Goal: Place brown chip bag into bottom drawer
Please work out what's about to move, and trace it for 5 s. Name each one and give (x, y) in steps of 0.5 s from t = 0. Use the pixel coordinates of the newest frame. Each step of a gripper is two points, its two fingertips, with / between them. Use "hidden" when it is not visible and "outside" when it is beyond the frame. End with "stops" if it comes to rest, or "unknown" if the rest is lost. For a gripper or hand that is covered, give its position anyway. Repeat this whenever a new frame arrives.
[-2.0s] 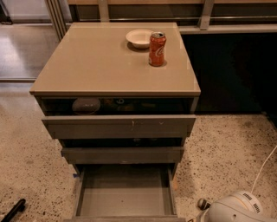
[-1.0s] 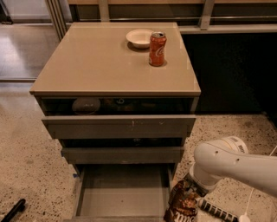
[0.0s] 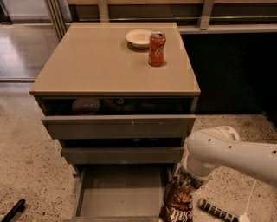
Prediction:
brown chip bag: (176, 211) (172, 209) (170, 208) (169, 208) (161, 209) (165, 216) (166, 220) (168, 220) (164, 220) hidden hidden
robot gripper: (180, 189)/(189, 194) (175, 185)/(185, 189) (173, 183)/(183, 187) (173, 182)/(182, 187) (162, 184)/(172, 188) (165, 194)/(175, 198) (165, 202)/(175, 206) (169, 220)/(179, 220) (169, 220)/(180, 220) (156, 220)/(167, 220) outside

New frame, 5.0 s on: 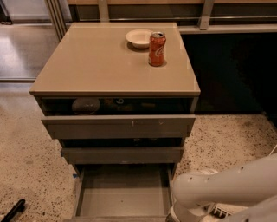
brown chip bag: hidden hidden (163, 220) (153, 219) (147, 212) (143, 207) (138, 207) hidden hidden hidden (123, 195)
robot gripper: outside (166, 219)/(177, 220) (167, 212)/(178, 218) (160, 193)/(172, 199) (153, 177)/(166, 184) (150, 169)/(163, 177) (147, 166)/(159, 174) (141, 159)/(153, 167) (139, 156)/(151, 164) (135, 157)/(147, 165) (130, 159)/(142, 166)

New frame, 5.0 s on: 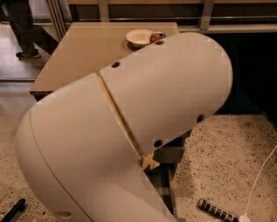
brown chip bag: (123, 195) (123, 203) (128, 209) (128, 209) (128, 209) (132, 208) hidden hidden hidden hidden hidden
robot gripper: (130, 159)/(142, 166) (130, 171)/(142, 178) (134, 179)/(146, 186) (134, 178)/(146, 185) (134, 178)/(146, 185) (138, 177)/(150, 184) (138, 177)/(151, 184) (141, 177)/(153, 184) stops

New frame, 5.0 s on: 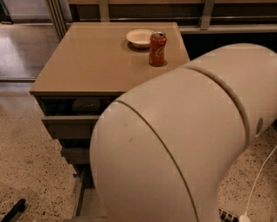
brown chip bag: hidden hidden hidden hidden hidden (124, 196) (124, 196) hidden hidden hidden (122, 206)
robot gripper: (142, 176)/(154, 183) (140, 175)/(152, 182) (137, 173)/(149, 180) (133, 172)/(146, 179) (130, 170)/(142, 177) (128, 165)/(140, 172) (128, 163)/(139, 171) (127, 168)/(139, 175) (126, 169)/(138, 176) (126, 173)/(137, 181) (125, 176)/(136, 184)

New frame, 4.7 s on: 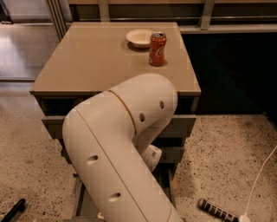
brown chip bag: (122, 206) (121, 205) (121, 205) (120, 206) (120, 206) (120, 207) (119, 208) (117, 208) (113, 209) (111, 210) (110, 207)
robot gripper: (126, 176)/(137, 183) (124, 177)/(135, 184) (124, 178)/(135, 186) (125, 180)/(135, 188) (126, 183)/(135, 191) (126, 185)/(135, 193) (126, 187)/(135, 195) (125, 188)/(134, 197) (122, 189)/(130, 199) (120, 190)/(128, 200) (118, 188)/(127, 197)

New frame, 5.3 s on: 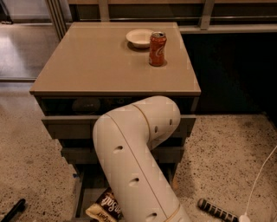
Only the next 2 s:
robot gripper: (116, 186)/(125, 195) (115, 186)/(124, 195) (113, 185)/(125, 196) (111, 183)/(127, 197) (109, 182)/(129, 199)

